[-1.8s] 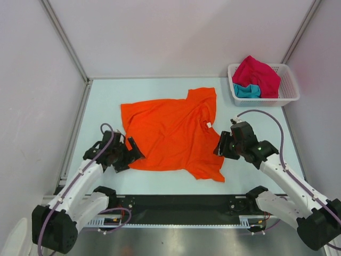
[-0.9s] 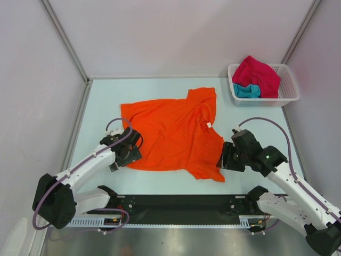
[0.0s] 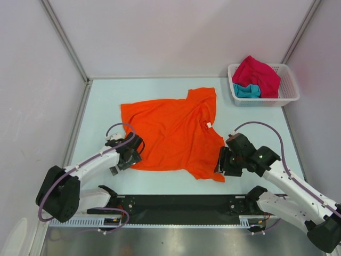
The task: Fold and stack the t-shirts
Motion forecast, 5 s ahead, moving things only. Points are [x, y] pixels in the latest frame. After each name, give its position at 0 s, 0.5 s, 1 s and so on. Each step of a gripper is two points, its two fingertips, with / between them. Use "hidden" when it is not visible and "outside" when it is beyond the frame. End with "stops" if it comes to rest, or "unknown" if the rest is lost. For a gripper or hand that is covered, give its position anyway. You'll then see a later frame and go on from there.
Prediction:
orange t-shirt: [175, 134] [175, 134] [175, 134] [175, 134] [175, 134] [175, 133] [172, 132] [170, 131] [170, 131] [170, 130] [169, 128]
robot's left gripper: [118, 171]/[134, 162] [121, 168]/[134, 159] [126, 159]/[126, 159] [123, 159]/[123, 159] [123, 156]/[123, 156] [123, 156]/[123, 155] [123, 155]/[123, 155] [122, 150]/[123, 149] [120, 132]/[123, 130] [123, 135]/[126, 133] [122, 137]/[125, 135]
robot's right gripper: [215, 171]/[224, 173] [214, 173]/[224, 175] [212, 176]/[222, 177] [211, 176]/[221, 178] [213, 183]/[223, 185] [213, 182]/[213, 182] [209, 173]/[209, 173] [215, 164]/[215, 164] [216, 145]/[216, 145] [214, 132]/[214, 132] [214, 127]/[214, 127]

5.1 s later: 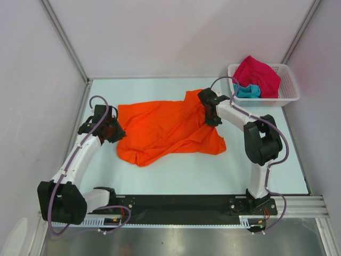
robot's left gripper: [122, 137]/[125, 135] [121, 139]/[124, 138] [126, 147]/[129, 145] [132, 156]/[136, 154] [129, 157]/[135, 154] [133, 159]/[135, 158] [133, 149]/[133, 149] [123, 136]/[123, 136] [112, 132]/[112, 132] [115, 125]/[115, 125] [113, 126]/[119, 121]
robot's right gripper: [214, 126]/[214, 126] [210, 116]/[214, 116] [204, 116]/[213, 116] [203, 120]/[212, 120] [204, 122]/[213, 122] [204, 123]/[213, 123] [205, 123]/[214, 123] [208, 121]/[218, 122] [210, 120]/[220, 121] [208, 122]/[218, 122] [192, 133]/[202, 132]

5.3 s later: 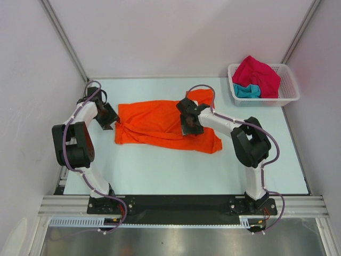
robot's left gripper: [113, 128]/[119, 123] [113, 131]/[120, 126] [113, 132]/[120, 127] [112, 140]/[119, 135] [113, 147]/[121, 142] [113, 140]/[120, 135] [116, 140]/[123, 136] [116, 142]/[123, 138] [118, 141]/[121, 139] [120, 140]/[120, 140] [113, 140]/[113, 140]
robot's right gripper: [187, 135]/[196, 134] [191, 120]/[191, 120] [188, 116]/[195, 115] [196, 119]/[205, 118] [201, 130]/[211, 128] [206, 134]/[217, 133] [209, 135]/[220, 134] [211, 137]/[222, 136] [211, 137]/[220, 136] [214, 139]/[214, 139] [227, 135]/[227, 135]

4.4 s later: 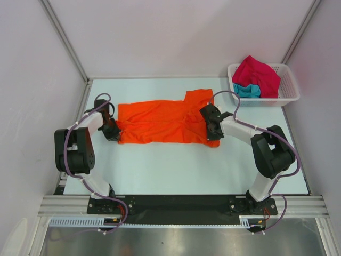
orange t-shirt: [169, 119] [171, 121] [172, 122] [172, 122] [173, 119] [173, 124] stops
robot's left gripper: [120, 140]/[120, 140] [115, 139]/[115, 139] [111, 145]/[111, 145] [109, 145]/[109, 145] [105, 133]/[105, 133] [108, 147]/[108, 147] [99, 149]/[106, 143] [100, 139]/[107, 133] [110, 137]/[117, 132] stops
robot's right gripper: [214, 139]/[214, 139] [224, 136]/[224, 136] [230, 136]/[230, 136] [235, 136]/[235, 136] [237, 131]/[237, 131] [238, 138]/[238, 138] [239, 138]/[246, 140] [235, 124]/[243, 126] [205, 121]/[213, 121] [204, 123]/[208, 123] [207, 118]/[207, 118]

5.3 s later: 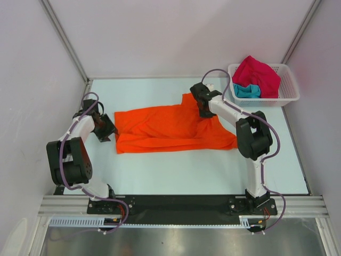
robot's left gripper: [110, 140]/[117, 134] [110, 139]/[117, 134] [110, 140]/[117, 134] [105, 131]/[112, 125] [118, 133]/[126, 128] [116, 108]/[123, 104] [106, 110]/[113, 105] [107, 113]/[114, 108] [108, 113]/[114, 108] [111, 118]/[117, 113] [113, 115]/[119, 109]
robot's right gripper: [209, 117]/[209, 117] [212, 109]/[212, 109] [209, 111]/[214, 111] [204, 109]/[214, 108] [201, 106]/[212, 106] [210, 90]/[219, 94] [200, 96]/[209, 99] [206, 94]/[214, 97] [205, 88]/[213, 92] [200, 87]/[206, 91] [195, 91]/[198, 93]

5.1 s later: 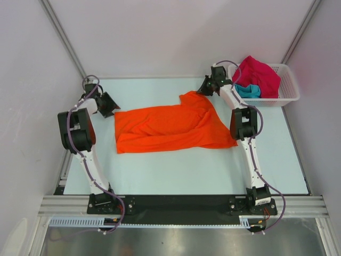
robot's left gripper: [114, 114]/[120, 108] [119, 112]/[119, 112] [117, 111]/[117, 111] [111, 97]/[111, 97] [113, 113]/[113, 113] [113, 118]/[113, 118] [114, 124]/[114, 124] [114, 132]/[117, 130] [111, 132]/[119, 126] stops
robot's right gripper: [198, 93]/[198, 93] [200, 93]/[200, 93] [210, 91]/[210, 91] [216, 78]/[216, 78] [218, 102]/[218, 102] [225, 105]/[225, 105] [230, 111]/[230, 111] [221, 124]/[230, 125] [215, 113]/[225, 114] [198, 115]/[208, 115] [200, 122]/[208, 122]

